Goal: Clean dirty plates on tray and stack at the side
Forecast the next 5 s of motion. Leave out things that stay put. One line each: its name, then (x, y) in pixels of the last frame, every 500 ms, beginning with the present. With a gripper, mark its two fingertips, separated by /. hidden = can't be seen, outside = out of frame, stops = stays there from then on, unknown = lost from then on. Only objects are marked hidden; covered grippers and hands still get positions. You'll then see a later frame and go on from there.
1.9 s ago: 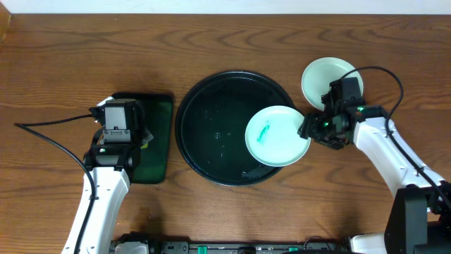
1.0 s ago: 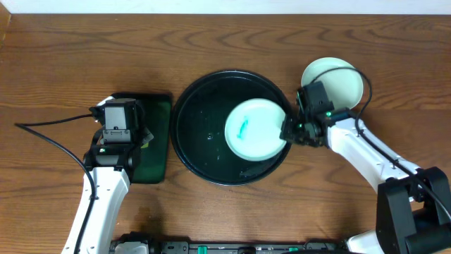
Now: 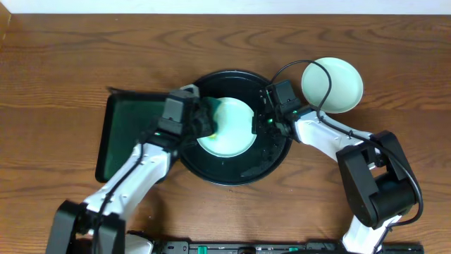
pale green plate: (225, 127) (225, 127) (222, 127) (221, 128) (221, 129) (227, 123) (237, 114) (239, 97) (243, 85) (244, 92) (273, 85)
green and yellow sponge: (207, 119) (227, 126) hidden hidden hidden hidden hidden (137, 140) (132, 139) stops
robot's left gripper: (214, 113)/(215, 113) (233, 120)/(234, 120) (200, 119)/(201, 118) (235, 114)/(236, 114) (219, 116)/(221, 116) (182, 101)/(184, 100) (141, 111)/(143, 110) (134, 134)/(140, 129) (123, 118)/(139, 107) (115, 121)/(139, 106) (116, 122)/(140, 108)
robot's right gripper: (254, 126)/(254, 126) (254, 126)/(254, 126) (252, 127)/(252, 127) (250, 129)/(250, 129) (251, 130)/(251, 130) (254, 133)/(254, 133) (267, 102)/(267, 102) (259, 84)/(259, 84) (254, 69)/(254, 69) (251, 85)/(251, 85) (293, 71)/(293, 71)

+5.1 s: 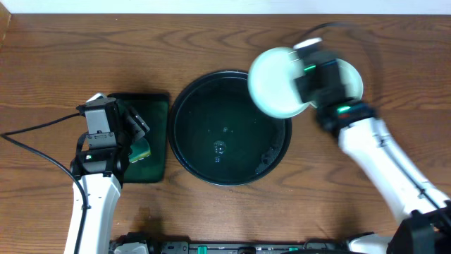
pale green plate: (280, 83) (314, 84) (341, 85) (342, 85) (339, 85) (333, 85) stops
robot's right gripper: (319, 67)/(319, 67) (375, 83)/(376, 84) (357, 85)/(362, 88) (402, 87)/(402, 87) (374, 90)/(374, 90) (362, 84)/(362, 84) (319, 116)/(339, 119) (300, 140)/(334, 142) (296, 135)/(328, 133) (299, 152)/(331, 141) (307, 155)/(341, 142)

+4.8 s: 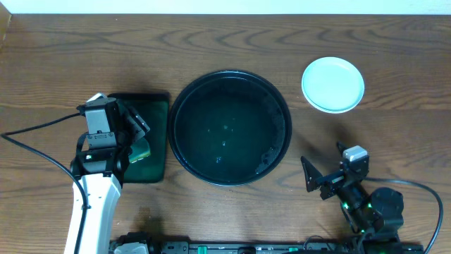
robot's left gripper: (116, 122)/(140, 107) (116, 122)/(140, 108) (116, 122)/(140, 108) (116, 122)/(140, 108) (115, 132)/(139, 117) (120, 148)/(150, 144) (120, 146)/(151, 144) (128, 140)/(158, 141) (131, 139)/(162, 142) stops
robot's right gripper: (303, 158)/(336, 144) (310, 155)/(345, 142) stops

